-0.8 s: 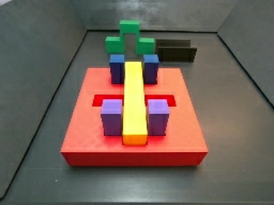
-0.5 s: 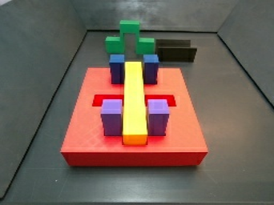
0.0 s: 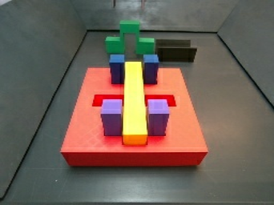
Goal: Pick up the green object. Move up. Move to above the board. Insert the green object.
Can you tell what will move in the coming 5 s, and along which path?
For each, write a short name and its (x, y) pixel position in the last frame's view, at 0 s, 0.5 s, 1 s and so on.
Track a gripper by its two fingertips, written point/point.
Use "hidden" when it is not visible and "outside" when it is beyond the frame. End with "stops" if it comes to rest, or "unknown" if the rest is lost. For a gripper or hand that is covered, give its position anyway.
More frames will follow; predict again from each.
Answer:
green arch-shaped block: (130, 38) (130, 38) (130, 38) (130, 38) (130, 38) (130, 38) (130, 38) (129, 38) (129, 37) (130, 31) (130, 13)
gripper: (141, 9)/(114, 7) (140, 18)/(114, 17) (144, 19)/(118, 19) (144, 24)/(119, 23) (144, 30)/(119, 30) (143, 35)/(118, 35) (136, 35)/(125, 35) (135, 34)/(124, 33) (135, 34)/(124, 34) (136, 32)/(125, 32) (137, 10)/(125, 10)

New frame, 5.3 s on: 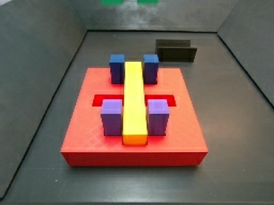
green arch-shaped block: (130, 0) hidden hidden hidden (132, 0) (134, 23) (134, 57) (135, 63) (136, 69) (135, 75) (134, 80)
gripper: outside outside outside outside outside (147, 14)/(122, 14) (145, 51)/(123, 52) (145, 58)/(124, 58) (146, 64)/(125, 65) (146, 70)/(124, 70) (143, 76)/(123, 76)

